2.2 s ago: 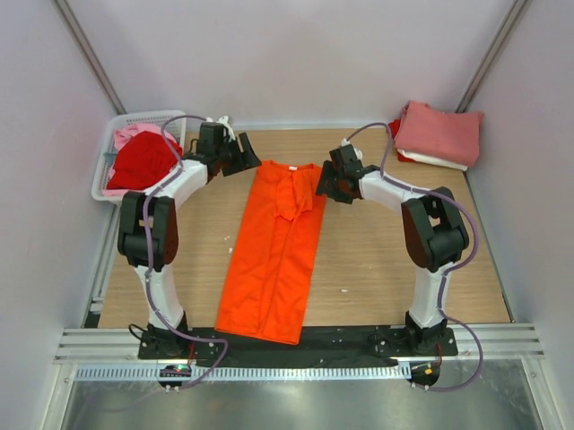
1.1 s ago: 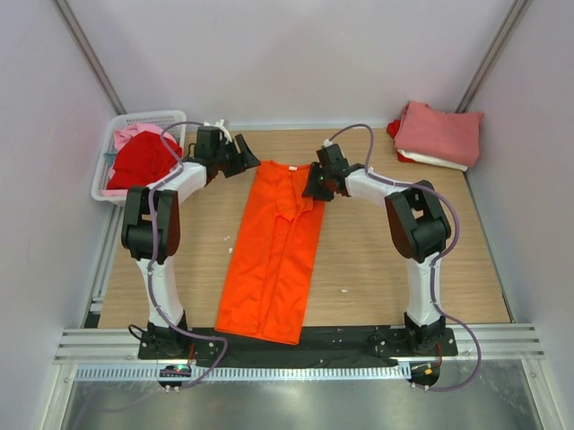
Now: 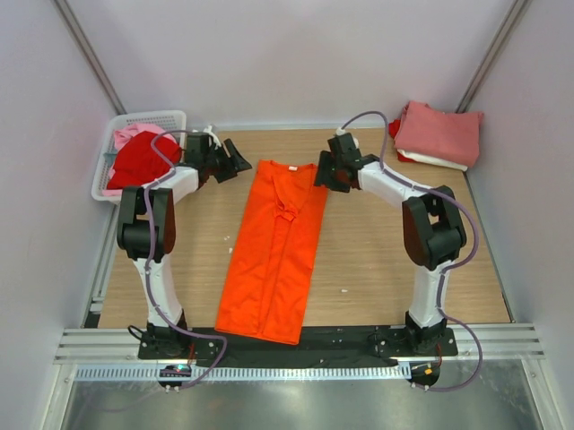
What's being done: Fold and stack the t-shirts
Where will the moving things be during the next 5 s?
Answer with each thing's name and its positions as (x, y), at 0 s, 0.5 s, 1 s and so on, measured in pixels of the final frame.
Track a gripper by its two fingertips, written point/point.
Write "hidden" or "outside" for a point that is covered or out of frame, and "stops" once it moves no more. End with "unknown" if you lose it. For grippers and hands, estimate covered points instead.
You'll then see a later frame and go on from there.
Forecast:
orange t-shirt: (274, 252) (274, 252) (282, 232) (287, 221) (289, 218) (289, 218) (289, 218) (289, 218) (289, 220) (287, 210) (286, 196)
robot's left gripper: (238, 174)/(251, 166) (238, 173)/(251, 166) (238, 173)/(251, 166) (237, 176)/(249, 168) (235, 203)/(251, 197) (244, 277)/(262, 272) (238, 295)/(256, 289) (250, 293)/(260, 290) (259, 298)/(259, 298) (254, 250)/(255, 250) (250, 223)/(250, 223)
robot's right gripper: (314, 185)/(331, 189) (320, 186)/(331, 189) (319, 164)/(319, 164) (310, 143)/(329, 149) (336, 165)/(359, 174) (337, 269)/(354, 275) (327, 283)/(340, 288) (327, 288)/(331, 289) (335, 290)/(335, 290) (322, 241)/(323, 241) (319, 206)/(320, 206)

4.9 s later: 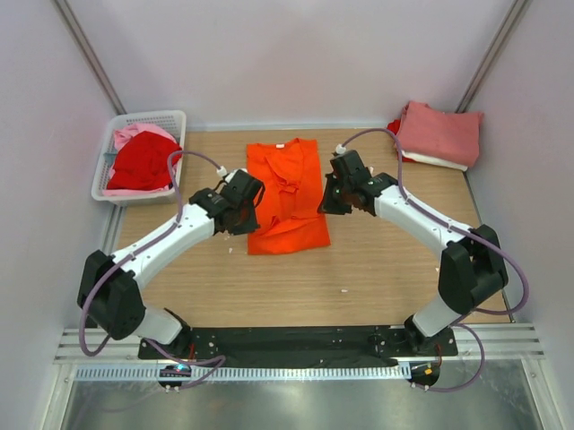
orange t-shirt: (286, 197) (286, 192) (286, 188) (288, 186) (287, 186) (287, 185) (286, 184) (285, 184) (288, 198) (291, 215) (293, 228)
robot's left gripper: (250, 229)/(250, 229) (257, 200)/(257, 200) (251, 194)/(251, 194) (242, 183)/(257, 179) (235, 197)/(253, 193) (246, 244)/(262, 239) (246, 241)/(262, 236) (250, 235)/(261, 232) (256, 234)/(256, 234) (258, 254)/(259, 254) (250, 253)/(251, 253)
robot's right gripper: (320, 211)/(321, 211) (320, 192)/(321, 192) (318, 179)/(318, 179) (308, 170)/(328, 175) (321, 192)/(342, 198) (320, 219)/(335, 224) (322, 221)/(326, 222) (321, 222)/(324, 223) (322, 228)/(323, 228) (337, 254)/(338, 255) (341, 253)/(343, 253)

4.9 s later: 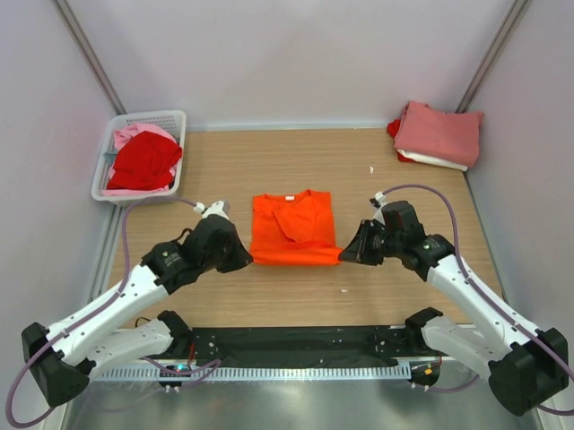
orange t-shirt: (293, 229) (294, 219) (295, 209) (296, 201) (294, 200) (293, 202) (289, 204) (285, 207) (283, 208) stops
robot's left gripper: (250, 257)/(250, 257) (253, 234)/(254, 234) (251, 213)/(251, 213) (247, 173)/(259, 169) (231, 187)/(245, 181) (241, 210)/(253, 206) (239, 215)/(250, 212) (237, 197)/(249, 194) (239, 206)/(249, 202) (244, 205)/(253, 201) (246, 208)/(257, 202)
robot's right gripper: (341, 256)/(342, 257) (340, 232)/(342, 232) (335, 208)/(337, 209) (314, 147)/(338, 155) (320, 168)/(343, 177) (322, 212)/(335, 217) (318, 225)/(342, 231) (327, 201)/(347, 212) (307, 195)/(318, 205) (307, 203)/(310, 209) (308, 203)/(309, 204)

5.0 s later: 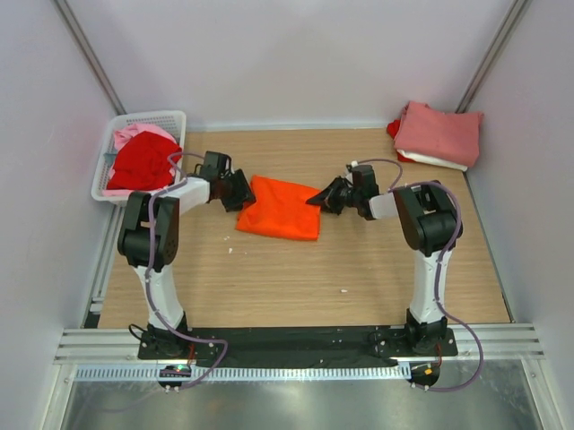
orange t-shirt: (281, 209) (309, 185) (355, 150) (381, 133) (406, 117) (417, 108) (418, 105) (418, 101) (421, 106) (425, 113) (398, 109)
robot's left gripper: (246, 208)/(257, 202) (236, 227)/(253, 217) stops
robot's right gripper: (308, 203)/(309, 204) (332, 173)/(333, 173) (370, 131)/(371, 131) (401, 111)/(402, 111) (422, 95)/(423, 95) (460, 88)/(461, 89) (446, 94)/(446, 95) (429, 78)/(430, 79) (447, 104)/(447, 104) (426, 96)/(426, 97) (420, 86)/(420, 87)

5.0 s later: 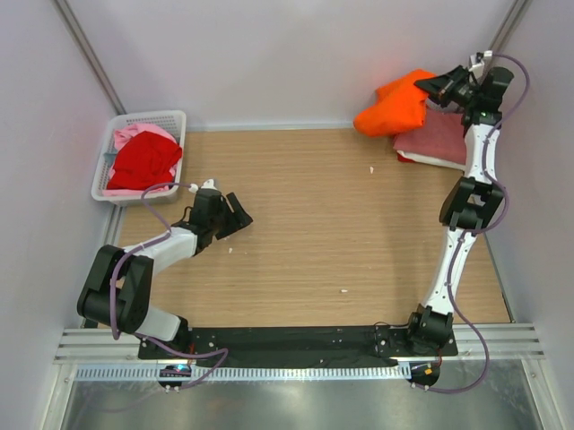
orange t-shirt: (397, 107) (409, 118) (413, 123) (415, 126) (416, 128) (416, 128) (414, 128) (413, 128) (417, 127) (425, 127) (432, 127)
robot's right gripper: (415, 85)/(415, 86) (417, 99)/(417, 100) (441, 113)/(442, 114) (446, 124)/(461, 140) (470, 104)/(488, 124) (454, 114)/(471, 133) (444, 123)/(457, 139) (435, 125)/(441, 132) (445, 122)/(446, 123) (459, 126)/(460, 127) (470, 132)/(471, 133)

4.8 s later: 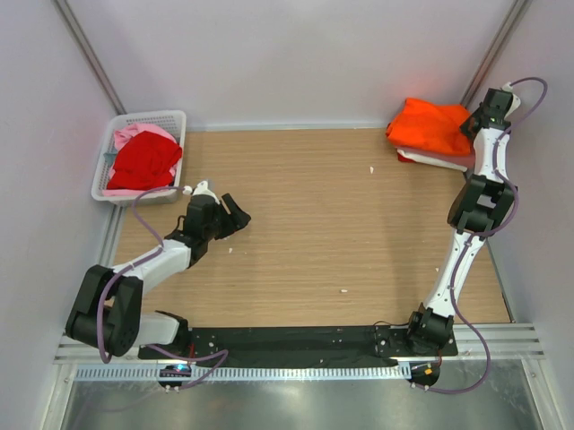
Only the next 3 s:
orange t-shirt: (430, 127) (434, 128) (438, 129) (442, 130) stops
robot's right gripper: (467, 132)/(469, 133) (476, 132)/(477, 133) (478, 123)/(495, 135) (490, 118)/(513, 138) (496, 58)/(519, 87) (286, 152)/(314, 153) (287, 160)/(315, 160)

